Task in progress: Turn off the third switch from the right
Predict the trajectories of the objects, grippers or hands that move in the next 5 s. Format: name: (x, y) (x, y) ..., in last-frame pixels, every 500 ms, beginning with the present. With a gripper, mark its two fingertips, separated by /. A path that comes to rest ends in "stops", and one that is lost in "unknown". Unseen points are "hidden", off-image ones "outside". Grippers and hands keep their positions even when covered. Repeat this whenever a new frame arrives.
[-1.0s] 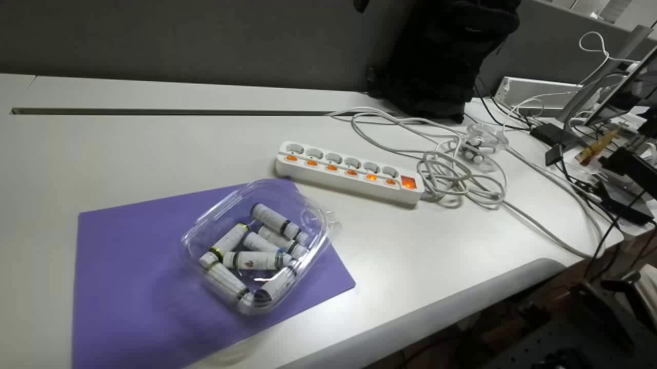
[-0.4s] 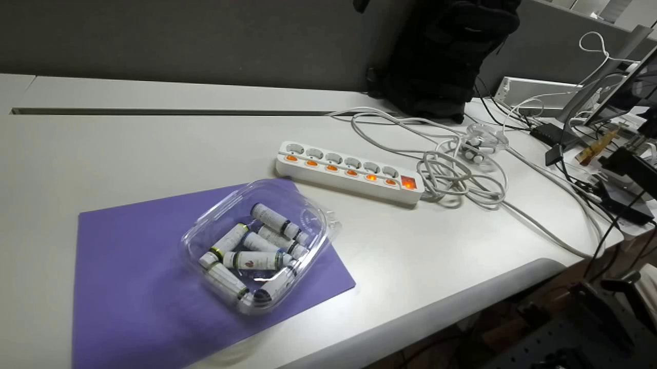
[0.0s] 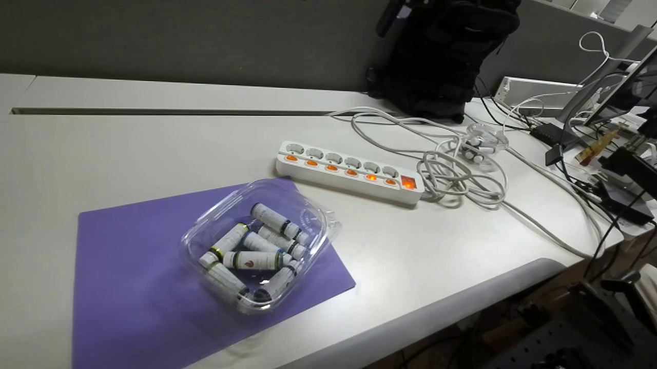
black robot gripper: (380, 35)/(440, 66) (358, 55)/(416, 84) (350, 97)/(402, 116) (348, 117)/(397, 130) (348, 131)/(393, 143) (353, 157)/(374, 165) (363, 175)/(368, 176) (366, 176)/(370, 178) (375, 176)/(379, 178) stops

